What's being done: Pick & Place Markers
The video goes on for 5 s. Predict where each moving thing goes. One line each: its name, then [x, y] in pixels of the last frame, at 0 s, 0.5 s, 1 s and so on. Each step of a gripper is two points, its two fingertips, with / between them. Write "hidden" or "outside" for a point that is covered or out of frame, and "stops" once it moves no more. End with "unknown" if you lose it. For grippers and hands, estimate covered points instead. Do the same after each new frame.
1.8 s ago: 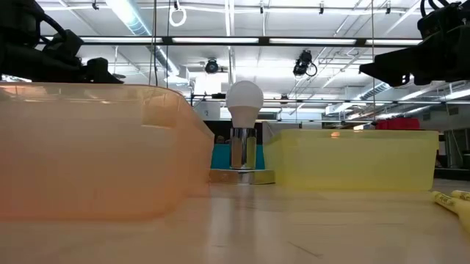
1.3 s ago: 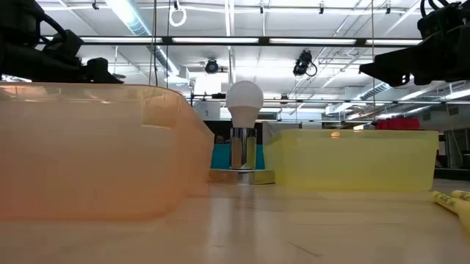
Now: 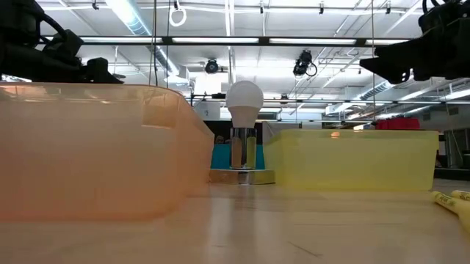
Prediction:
robot's right gripper: [373, 53]/[359, 64] outside/[362, 27] outside outside/[368, 12] [388, 12]/[406, 34] [411, 12]/[435, 32] outside outside outside outside outside

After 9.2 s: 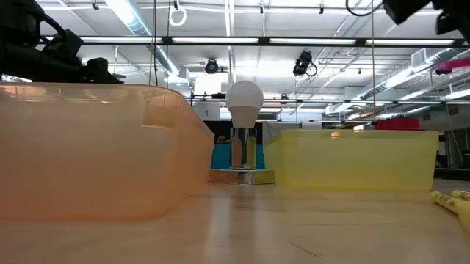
pink marker: [466, 62] [446, 51] [403, 66] [364, 88] [332, 110] [325, 117] hidden hidden hidden hidden hidden
robot's right gripper: outside [455, 53]/[455, 54] [399, 69]/[399, 69] [343, 90]/[344, 91] [328, 112]/[329, 112] [317, 123]/[318, 123] [327, 146]/[328, 146] [332, 162]/[333, 162] [333, 171]/[334, 171] [320, 171]/[335, 172] [314, 170]/[336, 171]

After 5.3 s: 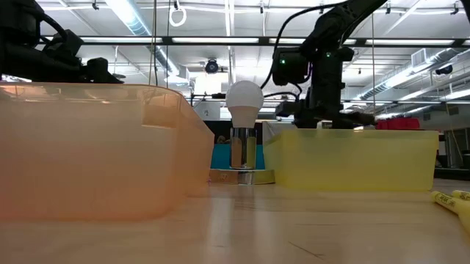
robot's right gripper: [312, 158]/[331, 160] [311, 133]/[328, 137] [333, 111]/[350, 116] [367, 110]/[383, 112] [399, 89]/[413, 94] outside outside outside outside outside outside

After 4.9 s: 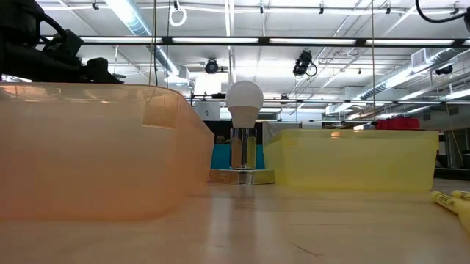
green marker: hidden hidden hidden hidden hidden hidden hidden hidden hidden [455, 54] [389, 62]
robot's right gripper: outside outside outside outside outside outside outside outside outside [451, 59]/[454, 60] [376, 71]/[379, 71]

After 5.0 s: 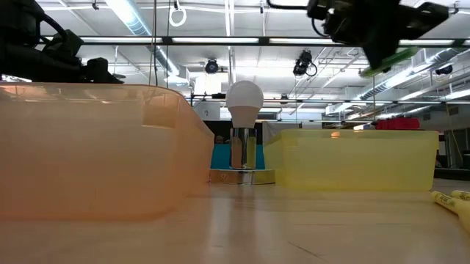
green marker: [389, 62] [332, 73] [323, 79] [319, 101] [314, 125] hidden hidden hidden hidden hidden hidden
robot's right gripper: [376, 71]/[379, 71] [326, 78]/[329, 78] [318, 84]/[320, 84] [319, 101]/[321, 102] [312, 127]/[314, 127] [306, 152]/[308, 152] [316, 171]/[318, 171] [310, 172]/[323, 172] [307, 171]/[325, 172] [292, 153]/[309, 156] [286, 137]/[299, 142]

